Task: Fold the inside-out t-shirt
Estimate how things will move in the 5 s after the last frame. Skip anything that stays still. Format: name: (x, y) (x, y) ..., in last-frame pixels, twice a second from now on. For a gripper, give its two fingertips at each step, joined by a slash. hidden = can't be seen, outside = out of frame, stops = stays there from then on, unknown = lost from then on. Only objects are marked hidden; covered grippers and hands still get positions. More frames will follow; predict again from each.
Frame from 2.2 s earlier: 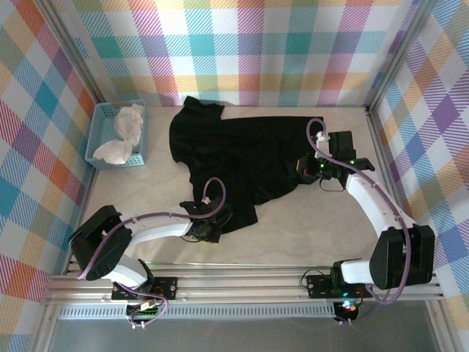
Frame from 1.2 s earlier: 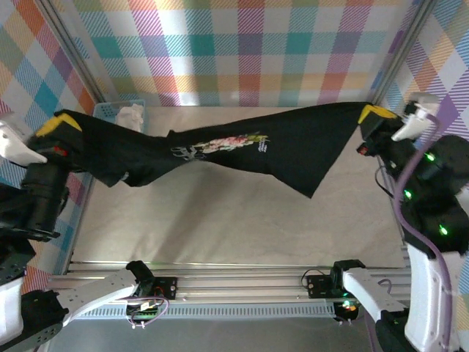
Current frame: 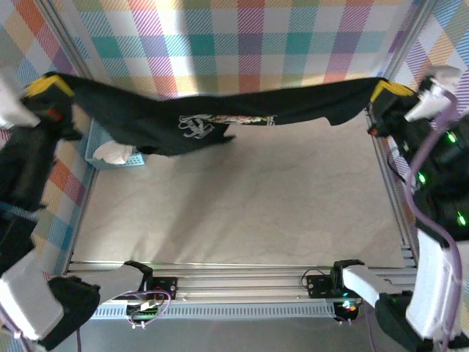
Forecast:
black floral-print t-shirt: (198, 117) (208, 169) (246, 180) (237, 175) (237, 175) (237, 175) (237, 175) (237, 175) (237, 174) (239, 171) (240, 168)
robot's left gripper: (59, 74)/(60, 74) outside (158, 33)/(158, 33) (171, 75)/(185, 76) (176, 113)/(191, 109) (197, 181)/(210, 178) (198, 182)/(212, 179) (195, 205)/(211, 204) (204, 210)/(219, 209) (221, 181)/(236, 181) (201, 221)/(218, 223)
robot's right gripper: (382, 82)/(382, 82) (426, 92)/(426, 92) (347, 58)/(347, 58) (308, 89)/(316, 88) (309, 138)/(322, 139) (334, 196)/(346, 203) (337, 202)/(346, 208) (339, 198)/(339, 199) (337, 191)/(337, 191) (337, 189)/(337, 189) (337, 187)/(337, 187)

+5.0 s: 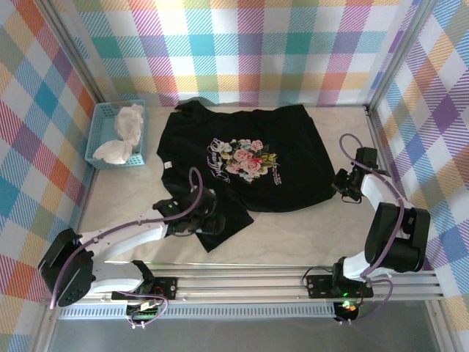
black floral-print t-shirt: (240, 168) (240, 168) (240, 168) (237, 162) (228, 148) (216, 136) (202, 124) (204, 129) (232, 159) (254, 182) (250, 177)
robot's left gripper: (201, 220)/(219, 222) (197, 245)/(212, 250) (207, 247)/(211, 248) (188, 208)/(189, 208) (100, 117)/(100, 117) (100, 57)/(100, 57) (128, 47)/(128, 47) outside (56, 14)/(57, 14) (175, 58)/(175, 58) (173, 85)/(190, 85)
robot's right gripper: (337, 187)/(337, 187) (337, 185)/(337, 185) (337, 185)/(337, 185) (337, 176)/(337, 176) (377, 114)/(377, 114) (385, 94)/(385, 94) (374, 76)/(374, 76) (415, 95)/(415, 95) (411, 77)/(411, 77) (332, 84)/(332, 84) (308, 110)/(321, 113)

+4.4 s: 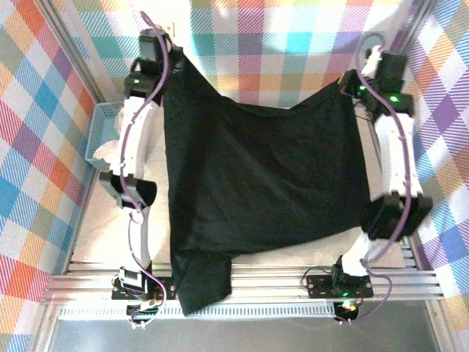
black floral-print t-shirt: (255, 183) (250, 178) (246, 173) (244, 171) stops
robot's left gripper: (168, 48)/(168, 48) (174, 85)/(190, 86) (176, 136)/(191, 130) (191, 182)/(206, 176) (187, 199)/(202, 193) (188, 198)/(203, 193) (188, 198)/(203, 193) (185, 209)/(201, 204) (180, 255)/(199, 254) (189, 259)/(198, 260) (192, 251)/(192, 251)
robot's right gripper: (343, 78)/(343, 78) (310, 104)/(321, 107) (311, 145)/(326, 150) (332, 173)/(343, 180) (335, 181)/(347, 188) (345, 194)/(354, 200) (345, 201)/(349, 204) (346, 196)/(346, 196) (343, 187)/(344, 187) (343, 186)/(344, 187) (344, 191)/(344, 192)

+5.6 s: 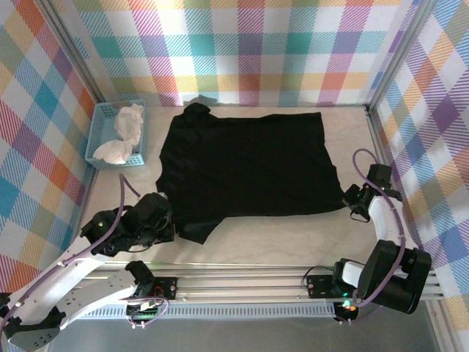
black floral-print t-shirt: (243, 170) (243, 166) (243, 161) (243, 158) (243, 157) (243, 156) (243, 155) (245, 162) (248, 169) stops
robot's left gripper: (170, 229)/(170, 229) (170, 204)/(170, 204) (170, 182)/(170, 182) (165, 166)/(165, 166) (168, 167)/(168, 167) (168, 150)/(178, 147) (171, 183)/(183, 176) (172, 196)/(184, 189) (172, 206)/(184, 198) (170, 208)/(182, 200) (170, 209)/(182, 201)
robot's right gripper: (349, 202)/(350, 203) (342, 183)/(343, 184) (336, 171)/(338, 172) (334, 165)/(336, 166) (329, 161)/(331, 162) (325, 148)/(336, 154) (277, 162)/(291, 164) (301, 180)/(315, 184) (253, 186)/(266, 179) (202, 200)/(209, 187) (201, 191)/(201, 190)

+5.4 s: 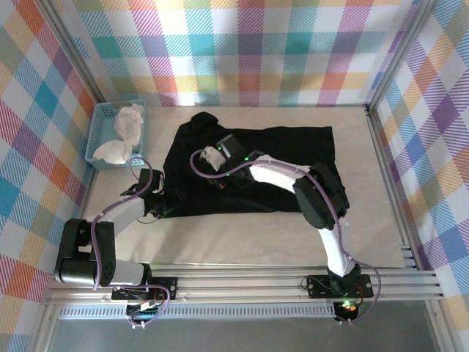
black floral-print t-shirt: (248, 169) (248, 170) (248, 170) (248, 170) (248, 170) (248, 170) (248, 170) (248, 173) (248, 185) (247, 191) (247, 191)
robot's left gripper: (170, 209)/(181, 201) (169, 209)/(181, 202) (166, 200)/(179, 193) (184, 165)/(195, 162) (188, 162)/(189, 161) (181, 157)/(182, 156) (174, 161)/(186, 157) (180, 202)/(191, 196) (171, 227)/(182, 220) (173, 180)/(188, 172) (181, 153)/(196, 146)
robot's right gripper: (210, 177)/(210, 177) (243, 154)/(247, 154) (258, 171)/(269, 170) (260, 176)/(271, 175) (263, 181)/(273, 179) (265, 183)/(276, 181) (293, 178)/(306, 180) (322, 189)/(335, 195) (323, 207)/(337, 216) (322, 165)/(338, 174) (328, 143)/(338, 151)

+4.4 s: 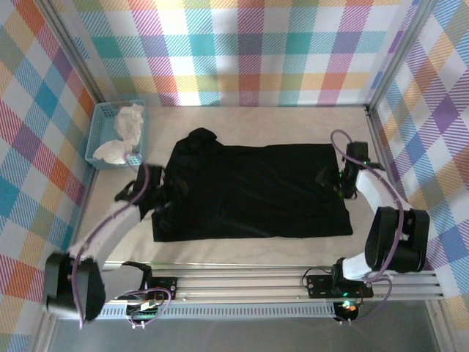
robot's left gripper: (169, 199)/(184, 190) (181, 154)/(196, 147) (182, 148)/(197, 142) (190, 129)/(203, 125) (201, 128)/(203, 128) (198, 123)/(199, 122) (190, 122)/(190, 122) (181, 131)/(181, 131) (175, 138)/(175, 138) (177, 151)/(177, 151) (170, 166)/(170, 166)
robot's right gripper: (322, 181)/(337, 190) (328, 142)/(339, 151) (328, 146)/(331, 148) (327, 146)/(328, 147) (326, 146)/(327, 146) (327, 143)/(327, 143) (328, 138)/(329, 139) (332, 132)/(333, 132) (334, 134)/(334, 134) (338, 141)/(338, 141) (340, 155)/(341, 155)

